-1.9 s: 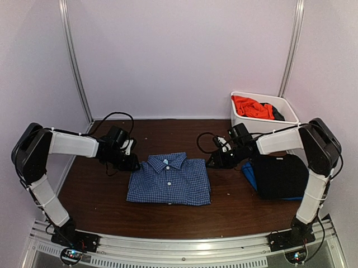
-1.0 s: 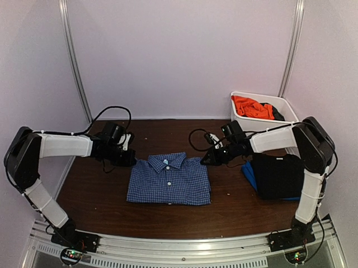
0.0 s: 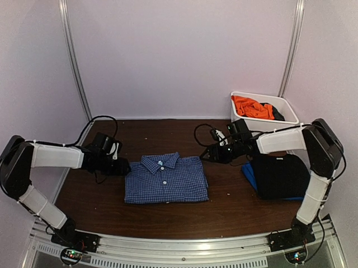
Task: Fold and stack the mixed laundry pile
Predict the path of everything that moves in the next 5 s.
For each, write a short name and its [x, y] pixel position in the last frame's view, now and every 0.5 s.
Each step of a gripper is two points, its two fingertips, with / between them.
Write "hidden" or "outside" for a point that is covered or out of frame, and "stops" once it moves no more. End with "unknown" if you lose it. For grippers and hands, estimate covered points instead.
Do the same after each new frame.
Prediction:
blue checked shirt: [166, 180] [169, 180] [172, 181] [179, 181] [191, 179] [221, 172] [259, 160] [281, 160] [282, 169] [283, 173] [283, 173]
robot's left gripper: [120, 170]/[131, 170] [126, 180]/[136, 180] [142, 183]/[142, 183] [139, 183]/[148, 182] [160, 183]/[161, 183] [196, 163]/[196, 163] [237, 153]/[237, 153] [258, 163]/[258, 163] [256, 171]/[263, 173] [211, 139]/[228, 142] [149, 127]/[170, 130]
robot's right gripper: [200, 159]/[208, 160] [192, 176]/[198, 178] [200, 177]/[200, 177] [209, 178]/[209, 178] [213, 179]/[213, 179] [246, 150]/[246, 150] [289, 144]/[289, 144] [312, 145]/[312, 145] [308, 154]/[314, 154] [303, 132]/[323, 135] [261, 107]/[278, 110]

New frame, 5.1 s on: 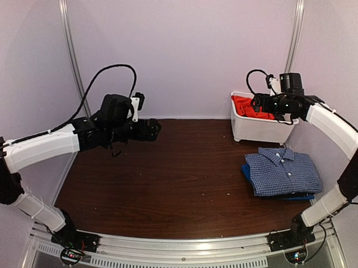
orange-red t-shirt: [252, 109] [252, 109] [252, 109] [249, 107] [235, 98] [220, 88] [203, 86] [177, 135] [180, 176] [179, 174] [176, 172]
robot's left gripper: [139, 125]/[161, 127] [119, 147]/[140, 149] [119, 151]/[139, 153] [124, 152]/[144, 154] [125, 151]/[145, 152] [123, 146]/[142, 147] [110, 141]/[127, 137] [104, 140]/[121, 135] [116, 159]/[134, 160] [118, 182]/[133, 182] [116, 161]/[125, 158]
robot's right gripper: [251, 103]/[269, 105] [226, 108]/[242, 107] [241, 92]/[257, 93] [251, 112]/[265, 111] [259, 93]/[260, 93] [260, 44]/[260, 44] [197, 24]/[197, 24] [216, 62]/[226, 68] [218, 116]/[230, 116] [208, 171]/[219, 168] [209, 188]/[218, 185]

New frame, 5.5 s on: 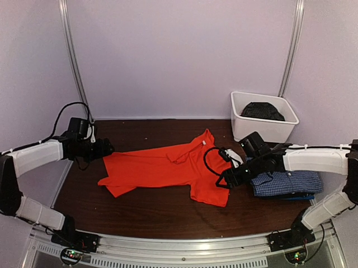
orange-red t-shirt: [173, 169] [173, 169] [173, 169] [173, 169] [173, 168] [172, 167] [160, 152] [168, 132] [173, 122] [173, 153] [171, 177]
robot's left gripper: [99, 155]/[114, 150] [96, 179]/[110, 173] [94, 186]/[108, 179] [95, 187]/[108, 182] [101, 183]/[107, 180] [104, 180]/[104, 180] [101, 122]/[101, 122] [95, 74]/[95, 74] [74, 58]/[74, 58] [76, 64]/[76, 64] [101, 130]/[101, 130]
robot's right gripper: [216, 185]/[225, 181] [224, 202]/[234, 198] [221, 200]/[226, 199] [223, 199]/[223, 199] [223, 197]/[223, 197] [223, 194]/[223, 194] [226, 116]/[226, 116] [243, 51]/[243, 51] [265, 29]/[265, 29] [261, 20]/[261, 20] [207, 108]/[207, 108]

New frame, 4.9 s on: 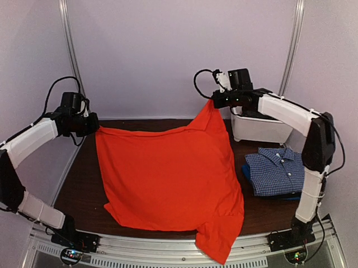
robot's left gripper: [98, 126]/[99, 126] [98, 129]/[109, 124] [112, 143]/[123, 140] [112, 155]/[123, 152] [101, 149]/[112, 146] [102, 145]/[110, 142] [99, 151]/[107, 148] [101, 144]/[104, 143] [105, 135]/[105, 135] [97, 142]/[101, 140] [113, 130]/[123, 128]
robot's right gripper: [212, 98]/[212, 98] [197, 108]/[210, 105] [200, 137]/[211, 135] [209, 145]/[218, 145] [216, 148]/[225, 148] [197, 143]/[205, 142] [192, 170]/[200, 167] [193, 171]/[201, 169] [194, 172]/[202, 169] [195, 179]/[203, 176] [194, 129]/[202, 128]

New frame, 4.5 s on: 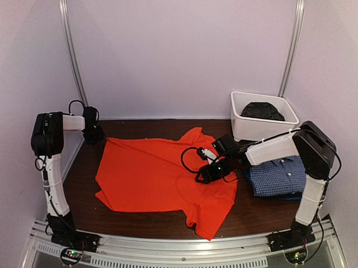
orange-red t-shirt: [169, 178] [169, 178] [169, 178] [169, 178] [169, 178] [169, 176] [169, 175] [169, 173] [170, 165] [171, 160] [171, 160]
robot's left gripper: [97, 141]/[102, 139] [114, 131]/[124, 128] [112, 136]/[122, 133] [112, 137]/[122, 134] [112, 137]/[122, 134] [112, 137]/[122, 135] [111, 140]/[122, 137] [111, 147]/[121, 144] [112, 142]/[120, 140] [99, 142]/[109, 137] [91, 180]/[100, 174]
robot's right gripper: [195, 180]/[203, 178] [196, 124]/[203, 124] [193, 138]/[200, 138] [188, 143]/[194, 144] [188, 141]/[189, 141] [184, 119]/[184, 119] [183, 125]/[191, 126] [196, 135]/[201, 135] [205, 134]/[209, 134] [208, 129]/[216, 129] [214, 189]/[221, 188]

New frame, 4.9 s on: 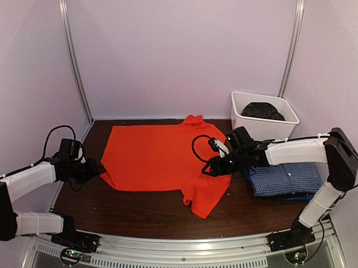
orange-red t-shirt: [171, 160] [171, 160] [171, 160] [171, 160] [169, 156] [169, 149] [164, 153] [168, 97] [165, 120] [166, 130] [165, 147]
robot's left gripper: [93, 175]/[102, 169] [92, 189]/[100, 183] [95, 187]/[103, 182] [104, 175]/[106, 173] [93, 158]/[94, 158] [50, 92]/[50, 92] [80, 89]/[81, 88] [88, 63]/[88, 63] [106, 138]/[106, 138] [102, 134]/[102, 134] [97, 164]/[97, 164]
robot's right gripper: [203, 171]/[210, 170] [222, 194]/[229, 194] [215, 188]/[219, 188] [219, 189]/[219, 189] [224, 168]/[224, 168] [255, 82]/[255, 82] [234, 82]/[234, 82] [226, 42]/[226, 42] [214, 126]/[214, 126] [218, 122]/[218, 122] [225, 157]/[225, 157]

